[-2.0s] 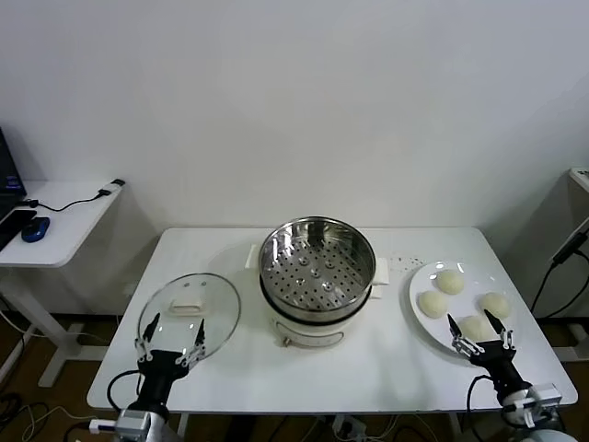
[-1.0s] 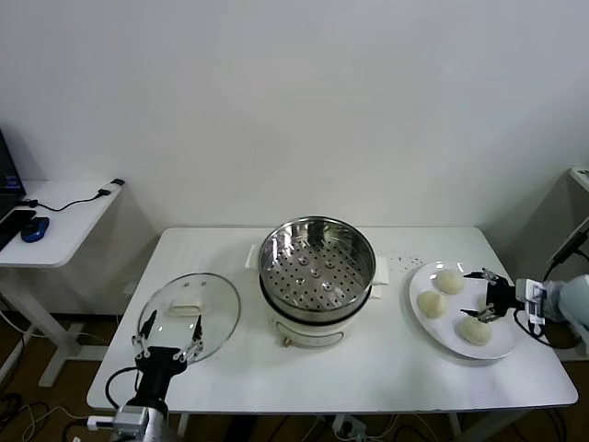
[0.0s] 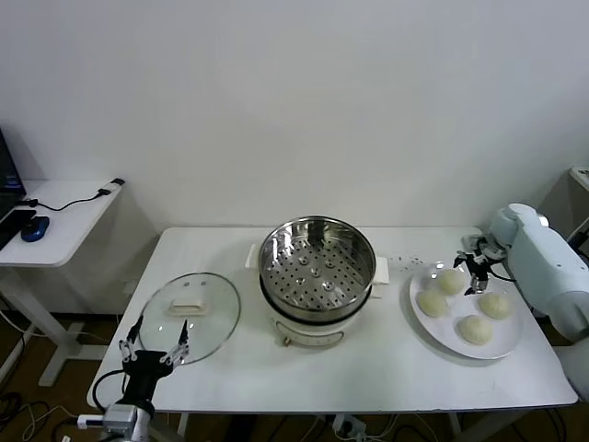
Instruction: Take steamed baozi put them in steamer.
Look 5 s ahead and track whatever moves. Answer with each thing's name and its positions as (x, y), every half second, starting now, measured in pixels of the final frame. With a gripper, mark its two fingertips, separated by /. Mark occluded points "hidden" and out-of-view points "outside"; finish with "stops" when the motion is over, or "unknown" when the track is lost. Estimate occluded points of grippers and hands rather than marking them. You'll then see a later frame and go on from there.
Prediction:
white baozi: (450, 282) (450, 282) (449, 281) (447, 260) (398, 206) (344, 215) (318, 241) (315, 250) stops
robot's left gripper: (140, 318)/(183, 321) (136, 323)/(178, 326) (134, 325)/(177, 328) (130, 329)/(174, 332) (130, 332)/(173, 334) (125, 335)/(169, 337) (124, 337)/(168, 339) (125, 338)/(169, 340) (130, 336)/(174, 338) (134, 336)/(178, 339) (132, 341)/(176, 344)
robot's right gripper: (453, 267)/(462, 295) (451, 269)/(459, 295) (452, 271)/(458, 290) (438, 234)/(448, 252) (362, 185)/(381, 199) (315, 222)/(337, 225) (306, 248)/(328, 249) (302, 244)/(333, 245) (337, 212)/(367, 229) (424, 238)/(436, 268) (444, 279)/(451, 309)

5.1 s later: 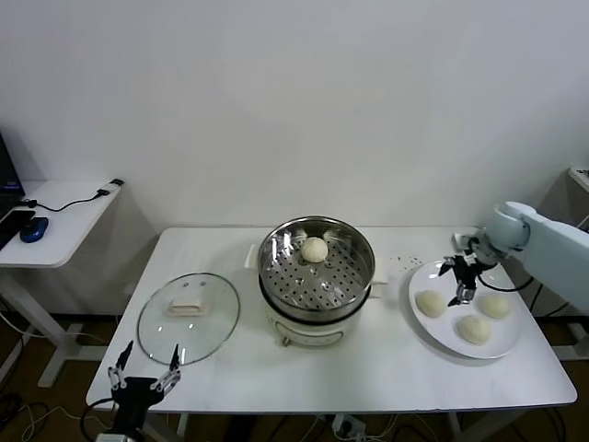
white baozi: (433, 304) (431, 304) (429, 302) (424, 275) (390, 236) (323, 232) (294, 257) (288, 273) stops
robot's right gripper: (444, 284)/(450, 313) (433, 288)/(438, 317) (433, 293)/(436, 312) (427, 253)/(430, 272) (368, 201)/(370, 220) (308, 226)/(310, 245) (290, 258)/(293, 276) (289, 256)/(293, 284) (343, 236)/(352, 266) (429, 261)/(442, 293) (470, 297)/(484, 330)

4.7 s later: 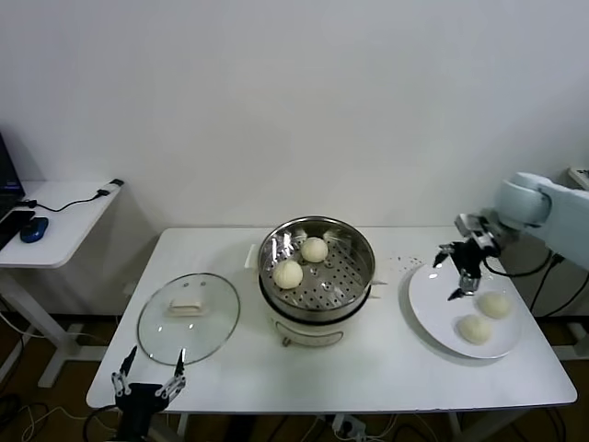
white baozi: (476, 330) (476, 330) (475, 329) (474, 328) (448, 284) (408, 240) (344, 258) (324, 283) (317, 294) stops
robot's right gripper: (449, 278)/(462, 311) (476, 306)/(490, 338) (473, 315)/(487, 346) (472, 318)/(481, 340) (453, 282)/(466, 301) (381, 222)/(403, 234) (321, 266)/(345, 268) (305, 295)/(330, 295) (302, 281)/(337, 282) (354, 225)/(383, 246) (445, 244)/(458, 275)

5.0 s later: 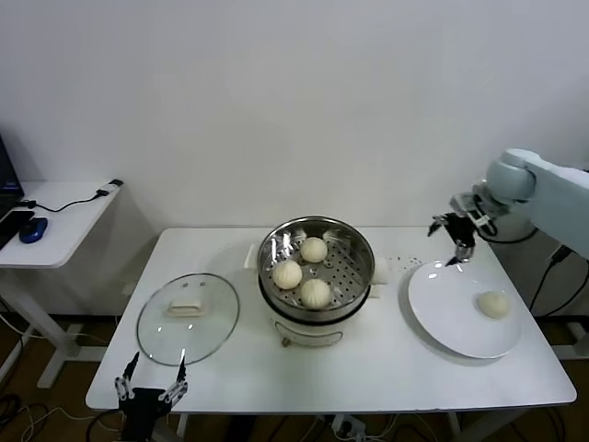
white baozi: (495, 306) (495, 306) (494, 306) (493, 306) (492, 302) (466, 261) (404, 217) (369, 231) (343, 259) (339, 269) (340, 270)
robot's left gripper: (137, 353)/(181, 356) (136, 357)/(180, 360) (136, 360)/(180, 362) (136, 362)/(179, 364) (136, 363)/(180, 366) (140, 361)/(184, 363) (151, 355)/(193, 358) (149, 352)/(192, 356) stops
robot's right gripper: (445, 244)/(458, 275) (490, 278)/(502, 308) (498, 289)/(508, 319) (493, 291)/(502, 320) (493, 292)/(500, 313) (464, 248)/(468, 268) (394, 201)/(398, 221) (354, 228)/(358, 249) (340, 254)/(344, 274) (338, 256)/(344, 283) (348, 238)/(354, 267)

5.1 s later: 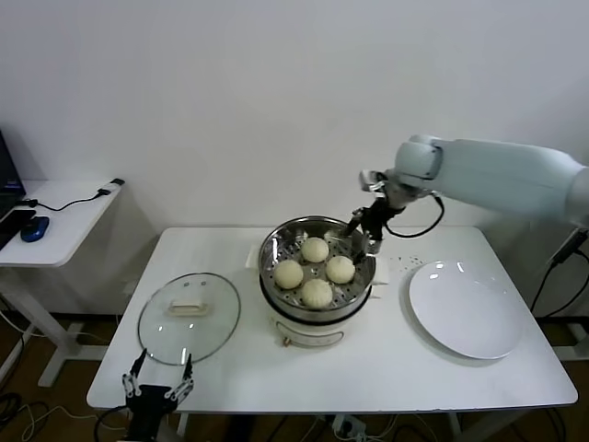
glass lid with white handle: (189, 319) (189, 319) (189, 319) (189, 319) (189, 319) (189, 319) (188, 318) (184, 314) (182, 302) (201, 279) (221, 256)
robot's left gripper: (145, 350)/(188, 354) (140, 347)/(184, 350) (137, 341)/(182, 345) (136, 321)/(174, 338) (177, 307)/(190, 331) (185, 289)/(190, 311) (181, 275)/(185, 298) (181, 278)/(184, 289) (169, 273)/(170, 275) (145, 243)/(146, 245) (198, 216)/(199, 219)
robot's right gripper: (353, 232)/(358, 262) (372, 212)/(364, 244) (386, 223)/(366, 247) (437, 259)/(409, 273) (457, 280)/(426, 289) (467, 283)/(435, 289) (468, 286)/(435, 292) (468, 288)/(436, 294) (471, 286)/(438, 292) (471, 281)/(438, 288) (470, 276)/(438, 282)

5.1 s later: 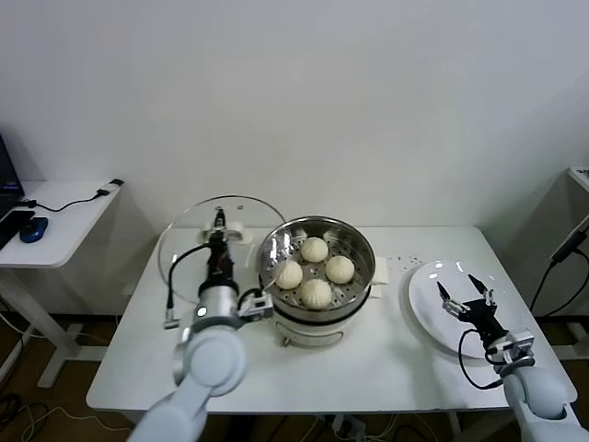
glass lid with white handle: (225, 251) (286, 254) (304, 258) (311, 262) (313, 263) stops
robot's left gripper: (213, 213)/(213, 216) (279, 214)/(280, 217) (300, 222)/(300, 224) (305, 226)/(305, 229) (310, 226)/(310, 228) (313, 229)/(313, 232) (314, 232)/(314, 235) (318, 224)/(319, 244) (305, 219)/(313, 248) (252, 227)/(270, 254) (188, 261)/(224, 280)
robot's right gripper: (472, 276)/(439, 282) (477, 277)/(444, 283) (483, 279)/(450, 285) (484, 281)/(451, 286) (487, 285)/(454, 290) (487, 285)/(454, 291) (490, 285)/(456, 291) (493, 286)/(460, 291) (494, 285)/(461, 290) (496, 283)/(462, 288) (499, 277)/(464, 283)

